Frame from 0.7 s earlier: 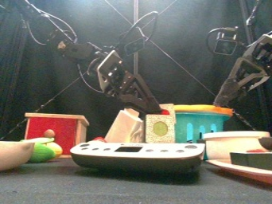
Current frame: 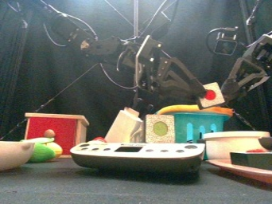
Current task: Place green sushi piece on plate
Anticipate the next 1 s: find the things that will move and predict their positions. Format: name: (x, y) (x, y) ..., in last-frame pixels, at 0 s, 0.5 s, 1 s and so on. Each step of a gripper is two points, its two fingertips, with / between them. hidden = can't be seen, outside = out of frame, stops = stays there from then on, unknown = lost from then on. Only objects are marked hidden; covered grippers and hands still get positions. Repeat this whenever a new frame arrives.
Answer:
white sushi piece with red center: (210, 95) (222, 99) hidden
dark green sushi piece with red topping: (254, 159) (255, 159) (259, 160)
left gripper: (205, 93)/(201, 101) (219, 98)/(213, 106) (227, 102)/(216, 110)

